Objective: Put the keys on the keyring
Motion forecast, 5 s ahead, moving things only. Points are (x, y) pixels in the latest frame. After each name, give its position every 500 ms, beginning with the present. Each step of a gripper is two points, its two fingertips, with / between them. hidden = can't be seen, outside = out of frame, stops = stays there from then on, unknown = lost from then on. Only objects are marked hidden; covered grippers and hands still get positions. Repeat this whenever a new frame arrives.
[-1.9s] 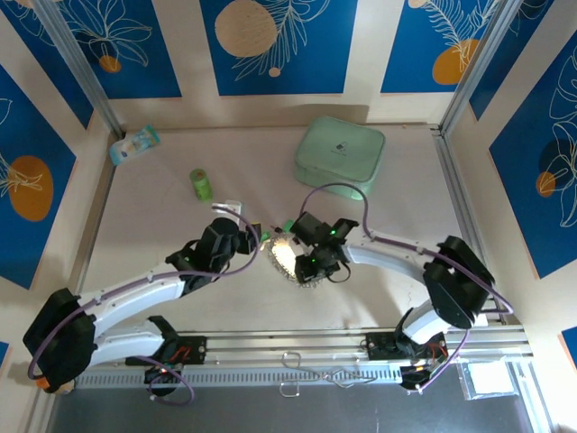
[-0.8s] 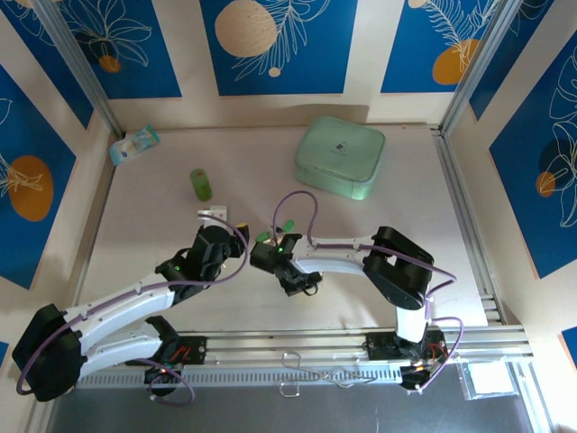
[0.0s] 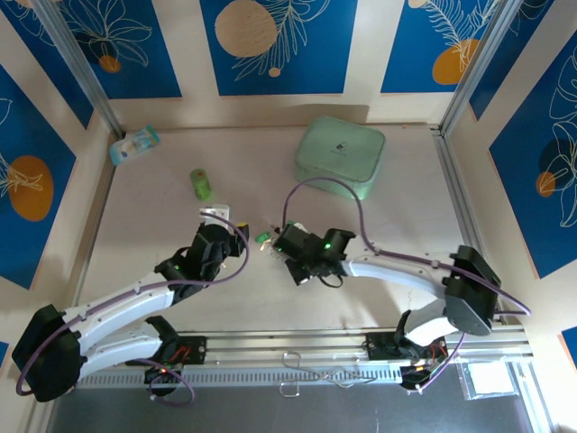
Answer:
large metal keyring with tagged keys: (291, 254) (292, 246) (284, 262) (282, 268) (280, 274) (279, 276) (278, 278) stops
robot's left gripper: (219, 223)/(241, 224) (231, 210)/(253, 217) (267, 224)/(272, 232) (284, 256)/(285, 262) (286, 258)/(286, 265) (287, 262)/(287, 263) (287, 263)/(287, 264) (286, 265)/(286, 266) stops
robot's right gripper: (303, 263)/(304, 263) (308, 238)/(309, 238) (302, 247)/(303, 246) (296, 254)/(297, 253) (292, 260)/(292, 260) (290, 261)/(291, 260) (296, 260)/(299, 246) (300, 276)/(301, 268) (297, 272)/(299, 261) (294, 271)/(295, 261) (293, 268)/(293, 267)

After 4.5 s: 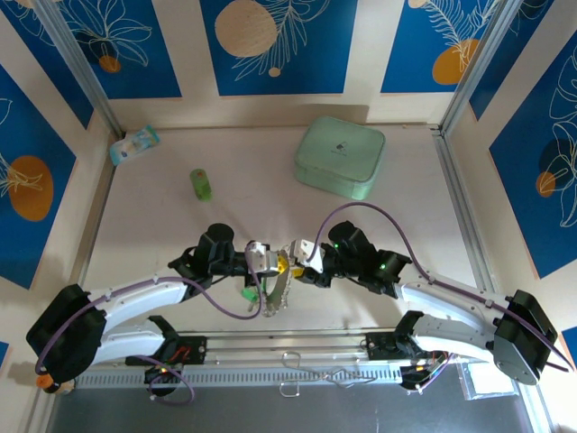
robot's right gripper: (294, 271)/(295, 261) (293, 268)/(293, 267) (292, 268)/(292, 267) (295, 274)/(296, 262) (301, 278)/(302, 270) (299, 276)/(301, 266) (299, 261)/(301, 253) (294, 257)/(296, 249) (301, 252)/(306, 243) (297, 270)/(305, 267) (292, 271)/(297, 270)

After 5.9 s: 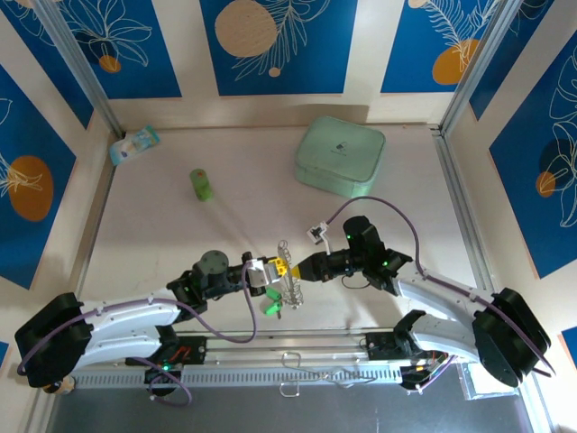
robot's left gripper: (286, 264)/(286, 265) (286, 265)/(286, 266) (277, 254)/(283, 267) (277, 255)/(282, 268) (279, 255)/(284, 271) (282, 251)/(285, 263) (284, 255)/(285, 257) stops
robot's right gripper: (292, 272)/(294, 271) (294, 272)/(294, 272) (299, 263)/(300, 263) (300, 257)/(300, 257) (298, 258)/(298, 259) (295, 260)/(295, 260) (294, 259)/(294, 259) (291, 256)/(299, 258) (299, 266)/(305, 263) (295, 270)/(299, 268) (295, 270)/(297, 269)

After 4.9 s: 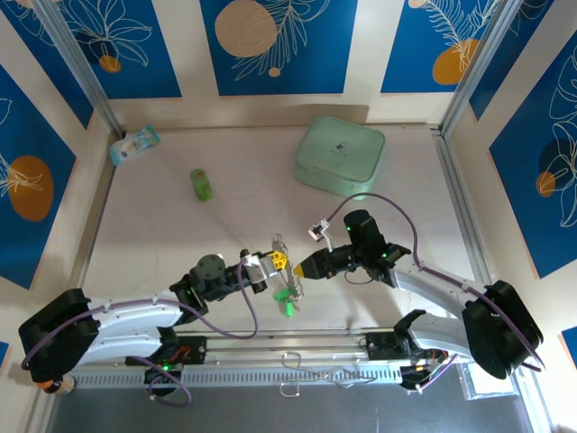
robot's right gripper: (295, 271)/(297, 269) (294, 269)/(296, 268) (294, 272)/(298, 270) (295, 276)/(297, 275) (295, 275)/(298, 273) (297, 272)/(303, 263) (299, 263)/(305, 260) (295, 272)/(300, 273) (291, 268)/(294, 269) stops

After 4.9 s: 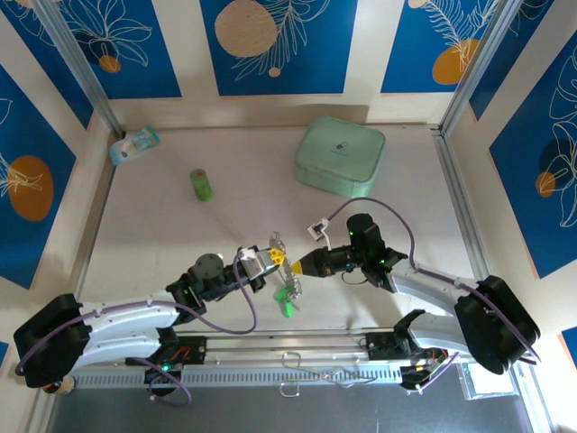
large metal keyring with tagged keys: (285, 270) (285, 269) (289, 271) (295, 271) (291, 267) (290, 272) (289, 277) (286, 280) (283, 281) (283, 284) (285, 287)
robot's left gripper: (283, 254)/(283, 255) (283, 255)/(283, 255) (278, 247)/(285, 258) (276, 252)/(279, 257) (267, 224)/(271, 233) (285, 246)/(285, 254) (277, 262)/(278, 270) (276, 262)/(276, 271) (277, 266)/(276, 270) (276, 271)/(276, 271) (276, 272)/(276, 272)
robot's right gripper: (292, 268)/(292, 268) (294, 266)/(295, 266) (296, 260)/(296, 260) (295, 257)/(296, 257) (294, 253)/(294, 253) (293, 258)/(293, 258) (288, 264)/(288, 264) (284, 269)/(284, 268) (283, 269)/(283, 269) (282, 270)/(282, 270) (285, 270)/(290, 262)

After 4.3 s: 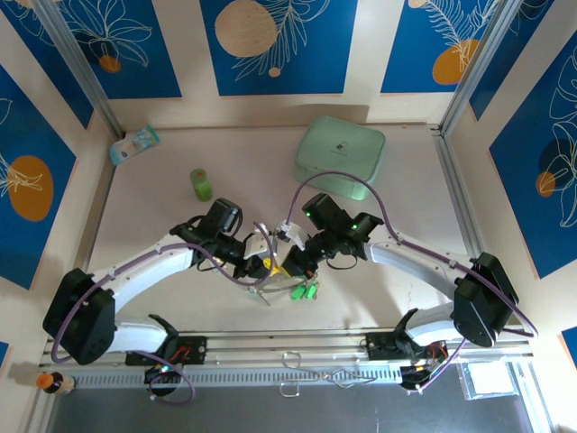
large metal keyring with tagged keys: (282, 282) (284, 285) (286, 288) (286, 289) (285, 289) (288, 290) (288, 290) (285, 290) (281, 282) (280, 259) (287, 234)
robot's left gripper: (276, 269)/(276, 272) (276, 271)/(276, 272) (277, 271)/(276, 272) (276, 271)/(276, 271) (276, 269)/(276, 274) (277, 269)/(276, 277) (278, 272)/(278, 279) (279, 272)/(278, 278) (279, 275)/(279, 275) (279, 237)/(279, 237) (283, 220)/(283, 220)
robot's right gripper: (282, 270)/(282, 269) (281, 270)/(283, 266) (283, 276)/(288, 269) (281, 273)/(283, 270) (284, 275)/(284, 275) (286, 275)/(286, 275) (286, 274)/(286, 274) (285, 274)/(285, 273) (283, 274)/(284, 273) (295, 260)/(298, 250) (279, 270)/(282, 264)

